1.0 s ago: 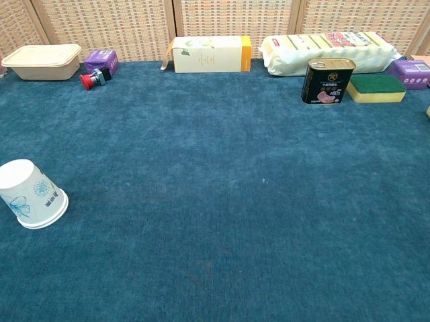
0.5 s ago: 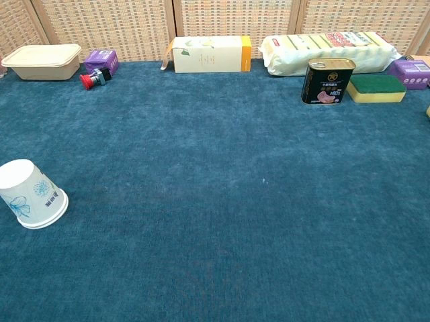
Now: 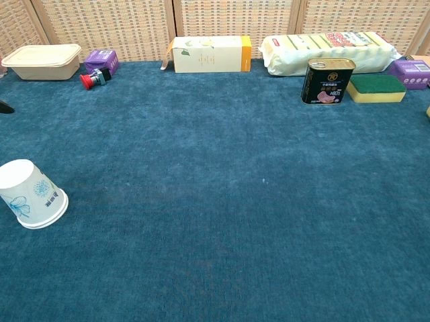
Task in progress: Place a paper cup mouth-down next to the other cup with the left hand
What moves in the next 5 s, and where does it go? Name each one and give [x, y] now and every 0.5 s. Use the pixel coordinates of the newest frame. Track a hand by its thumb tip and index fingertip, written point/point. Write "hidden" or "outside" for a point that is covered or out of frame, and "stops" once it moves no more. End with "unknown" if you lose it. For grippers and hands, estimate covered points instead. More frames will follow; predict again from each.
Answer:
white paper cup with blue flowers: [32, 193] [32, 193] [32, 193] [30, 188] [28, 180] [21, 122] [60, 135] [81, 171] [88, 182] [87, 189] [88, 191]
white paper cup with blue flowers: [33, 195] [33, 195] [33, 195] [34, 193] [38, 191] [41, 190] [42, 190] [42, 190] [41, 190] stops
black and silver robot hand: [0, 158]/[13, 111] [0, 177]/[45, 135] [1, 196]/[46, 156] [2, 192]/[38, 159] [0, 181]/[30, 152] [2, 114]/[13, 87] [28, 130]/[63, 102] [57, 168]/[87, 141] [68, 178]/[95, 153] [70, 182]/[99, 149] [69, 169]/[114, 106]

